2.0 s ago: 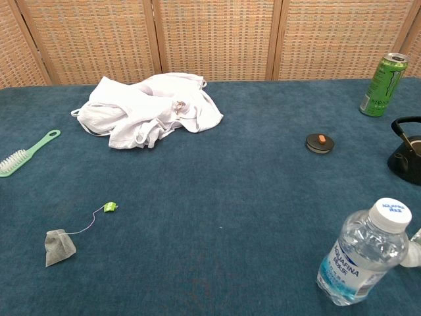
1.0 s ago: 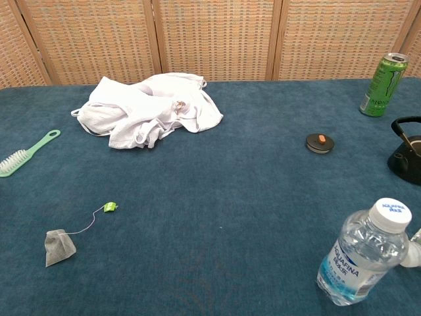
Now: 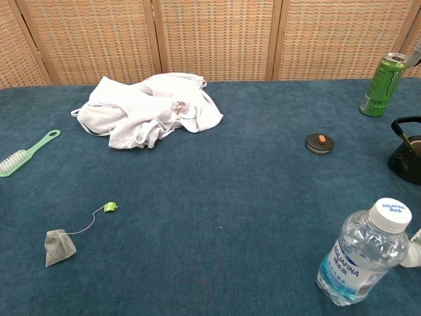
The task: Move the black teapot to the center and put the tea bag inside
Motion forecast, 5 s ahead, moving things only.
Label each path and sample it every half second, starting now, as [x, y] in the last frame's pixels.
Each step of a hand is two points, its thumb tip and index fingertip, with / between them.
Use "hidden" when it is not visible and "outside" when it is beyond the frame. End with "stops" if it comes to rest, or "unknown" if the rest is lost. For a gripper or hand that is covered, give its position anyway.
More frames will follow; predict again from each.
right robot hand: [420, 67]/[406, 66] [407, 82]/[390, 85] [400, 99]/[389, 104] [404, 110]/[397, 114] [406, 118]/[402, 122] [404, 126]/[404, 125] [406, 125]/[408, 126] [412, 121]/[414, 123] outside outside outside

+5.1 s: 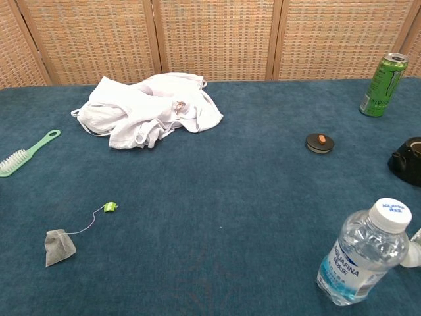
black teapot: [416, 160] [416, 160] [416, 160] [416, 160] [416, 160] [416, 160] [415, 161] [404, 167] [376, 152] [330, 145] [293, 156]
right robot hand: outside outside outside outside outside outside outside outside [383, 108]/[388, 107] [342, 105]/[347, 103] [301, 113]/[307, 110]

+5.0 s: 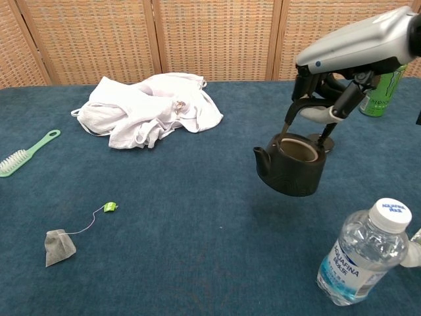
black teapot: [293, 156] [274, 167] [267, 169] [259, 178] [257, 185] stops
right robot hand: [301, 113]/[307, 110] [277, 124]/[282, 121] [269, 134]/[272, 131] [257, 145]/[262, 142] [251, 154]/[257, 149] [249, 167]/[253, 155] [241, 160]/[226, 130] [243, 134]/[229, 105] [328, 108]/[287, 59] [403, 105]/[370, 53] outside

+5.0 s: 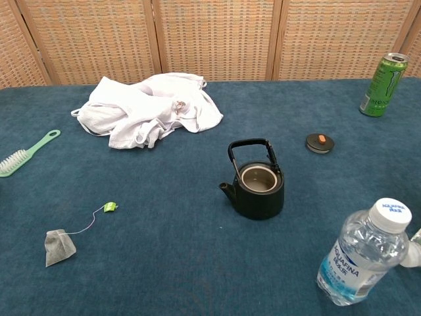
left robot hand: outside [17, 162]/[58, 110] [53, 181]/[103, 143] [74, 192]/[110, 167] [83, 203]/[106, 186] [90, 210]/[106, 195] [93, 214]/[108, 199] [100, 213]/[114, 198] [102, 216]/[116, 201] [107, 216]/[120, 201] [109, 216]/[120, 203]

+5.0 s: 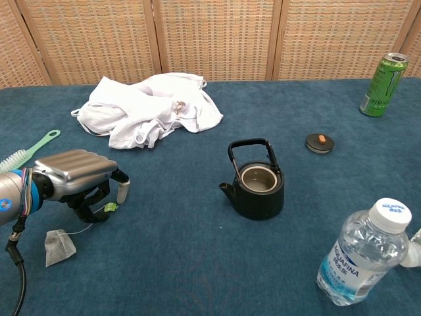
tea bag with string and green tag: [60, 246] [60, 246] [60, 246] [60, 246] [74, 238] [134, 207] [183, 172] [194, 164] [251, 165] [264, 172] [256, 182]
left robot hand: [109, 216]/[120, 203] [110, 210]/[119, 203] [109, 207]/[116, 205] [107, 195]/[111, 197] [112, 163]/[116, 165] [131, 121]/[136, 125] [162, 79]/[168, 83] [209, 49]/[214, 55] [255, 52]/[258, 58] [270, 78]/[273, 83] [265, 90]/[269, 95]

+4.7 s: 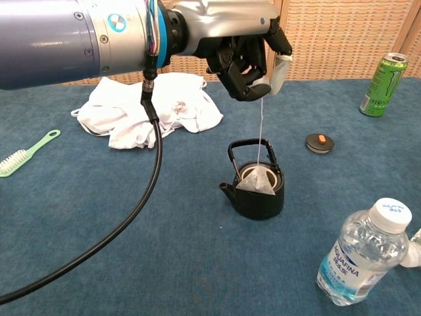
left robot hand: [270, 88]/[273, 93] [262, 92]/[266, 97] [245, 99]/[247, 103] [237, 122]/[240, 125] [220, 149]/[238, 143] [209, 160]/[239, 148] [211, 155]/[243, 155] [224, 159]/[247, 170] [232, 166]/[248, 177] [239, 172]/[253, 182] [240, 180]/[254, 186]

